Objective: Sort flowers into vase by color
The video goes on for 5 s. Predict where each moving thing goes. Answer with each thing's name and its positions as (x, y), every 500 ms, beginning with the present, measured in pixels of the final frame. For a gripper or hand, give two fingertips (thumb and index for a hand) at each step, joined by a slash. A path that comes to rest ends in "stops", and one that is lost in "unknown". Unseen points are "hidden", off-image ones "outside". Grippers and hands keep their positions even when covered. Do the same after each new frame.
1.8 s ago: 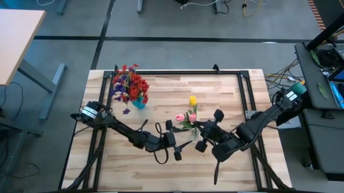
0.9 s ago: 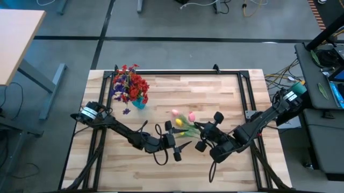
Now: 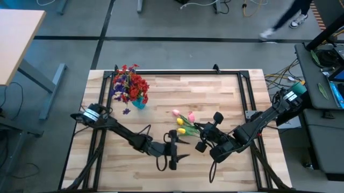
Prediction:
clear glass vase: (199, 135) (199, 135) (199, 135) (199, 135) (200, 135) (205, 139) (206, 141) (204, 142) (203, 142) (202, 144) (201, 146)
pale pink tulip: (187, 123) (187, 123) (187, 123) (185, 124) (183, 124) (182, 128) (184, 125) (185, 125) (191, 122) (195, 127) (197, 136)
pink tulip: (193, 124) (193, 125) (193, 125) (193, 125) (193, 124) (199, 128) (196, 131) (187, 129) (192, 127) (197, 134) (200, 141)
yellow tulip: (189, 127) (189, 127) (188, 127) (186, 128) (185, 127) (184, 130) (188, 128) (189, 132) (188, 129) (190, 133) (192, 137)
red flowers with green stems: hidden (299, 2) (217, 10) (109, 27) (41, 42) hidden hidden hidden hidden hidden hidden
human hand: outside outside outside (97, 6)/(95, 10) (15, 27)/(12, 31) outside outside outside outside outside outside
robot's left gripper: (190, 145)/(190, 155) (198, 144)/(199, 156) (198, 150)/(201, 161) (203, 157)/(205, 168) (207, 147)/(210, 157) (208, 140)/(211, 150) (212, 137)/(215, 146) (212, 138)/(214, 145) (212, 137)/(214, 145) (211, 135)/(212, 142) (214, 138)/(214, 145)
robot's right gripper: (194, 124)/(194, 124) (194, 124)/(194, 124) (194, 124)/(194, 124) (193, 124)/(193, 124) (193, 124)/(193, 124) (198, 126)/(198, 126) (200, 129)/(200, 128) stops

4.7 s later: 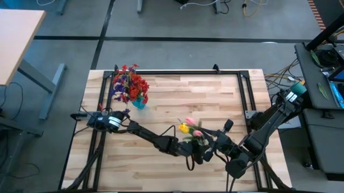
clear glass vase: (202, 145) (200, 147) (199, 149) stops
pale pink tulip: (196, 132) (198, 138) (200, 144) (202, 150) (202, 148) (203, 147) (203, 147) (202, 149) (202, 149) (200, 149) (195, 148)
pink tulip: (199, 139) (200, 143) (201, 147) (202, 151) (203, 149) (203, 148) (203, 150) (203, 151) (203, 152) (201, 153) (198, 154)
yellow tulip: (191, 135) (192, 138) (194, 140) (195, 143) (195, 144) (195, 145) (195, 147) (194, 148) (194, 147) (191, 146) (186, 146)
yellow tulip: (190, 135) (191, 137) (192, 140) (193, 142) (193, 143) (193, 144) (193, 146) (193, 147) (193, 147) (190, 146) (184, 145)
robot's left gripper: (212, 137)/(213, 144) (213, 140)/(212, 146) (212, 141)/(210, 148) (212, 138)/(211, 147) (211, 135)/(211, 147) (211, 137)/(211, 148) (212, 139)/(211, 151) (210, 140)/(209, 152) (210, 140)/(210, 153) (208, 140)/(208, 154) (202, 144)/(200, 158)
robot's right gripper: (200, 129)/(200, 128) (203, 134)/(203, 134) (208, 147)/(208, 146) (208, 147)/(208, 147) (208, 147)/(208, 146) (209, 143)/(210, 142) (209, 144)/(212, 136) (209, 144)/(213, 135) stops

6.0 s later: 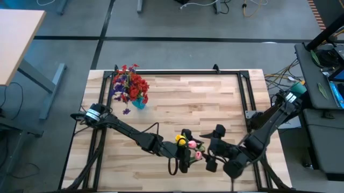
pale pink tulip: (194, 147) (194, 146) (195, 145) (195, 145) (195, 145) (195, 145) (195, 145) (195, 144) (195, 144) (196, 142) (197, 141)
robot's left gripper: (204, 143)/(202, 157) (205, 140)/(204, 155) (206, 141)/(205, 156) (206, 143)/(204, 158) (204, 144)/(203, 160) (203, 146)/(201, 161) (203, 143)/(201, 161) (204, 148)/(200, 165) (202, 145)/(200, 163) (201, 146)/(199, 164) (202, 140)/(202, 158)
robot's right gripper: (196, 150)/(200, 137) (191, 149)/(195, 135) (190, 145)/(193, 136) (192, 142)/(192, 140) (193, 141)/(194, 139) (193, 142)/(194, 139) (193, 141)/(194, 139) (193, 141)/(194, 139) (193, 140)/(194, 138) (192, 143)/(194, 135) (191, 145)/(194, 134)

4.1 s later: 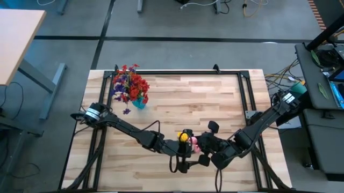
pale pink tulip: (195, 144) (196, 142) (198, 141) (200, 142) (202, 142) (202, 142) stops
pink tulip: (197, 150) (196, 152) (198, 155) (202, 157) (205, 158) (204, 152) stops
yellow tulip: (187, 142) (189, 140) (191, 140) (192, 142) stops
robot's left gripper: (202, 146)/(200, 163) (201, 143)/(200, 160) (200, 140)/(199, 157) (197, 138)/(195, 155) (190, 133)/(189, 151) (179, 132)/(178, 151) (185, 147)/(184, 167) (196, 159)/(197, 179) (203, 148)/(206, 165) (205, 148)/(206, 156) (205, 151)/(206, 152)
robot's right gripper: (193, 141)/(194, 138) (191, 145)/(194, 135) (192, 145)/(194, 134) (195, 148)/(198, 136) (198, 152)/(201, 138) (200, 145)/(205, 133) (199, 141)/(205, 130) (199, 143)/(205, 131) (198, 147)/(203, 135) stops

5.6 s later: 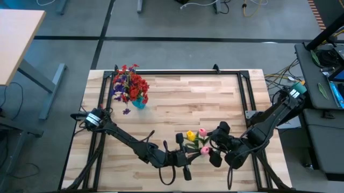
pink tulip: (203, 151) (202, 150) (203, 148) (205, 149) (210, 153) stops
robot's left gripper: (204, 150)/(205, 150) (204, 149)/(204, 149) (204, 147)/(204, 147) (202, 145)/(204, 153) (194, 147)/(197, 158) (171, 165)/(171, 176) (127, 187)/(126, 191) outside (142, 175)/(142, 175) (143, 150)/(143, 150) (136, 139)/(136, 139)
robot's right gripper: (201, 148)/(205, 136) (206, 149)/(209, 136) (209, 146)/(212, 134) (211, 150)/(214, 137) (215, 149)/(218, 137) (221, 149)/(221, 135) (258, 182)/(247, 164) outside/(241, 180) (238, 178)/(225, 168) (230, 154)/(218, 144) (231, 143)/(221, 132)

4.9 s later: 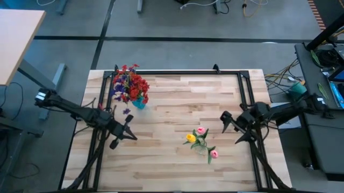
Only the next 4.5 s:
robot's left gripper: (137, 140)/(137, 140) (132, 135)/(132, 135) (133, 125)/(133, 125) (134, 116)/(134, 116) stops
robot's right gripper: (235, 142)/(223, 133) (216, 129)/(212, 116) (220, 126)/(217, 113) stops

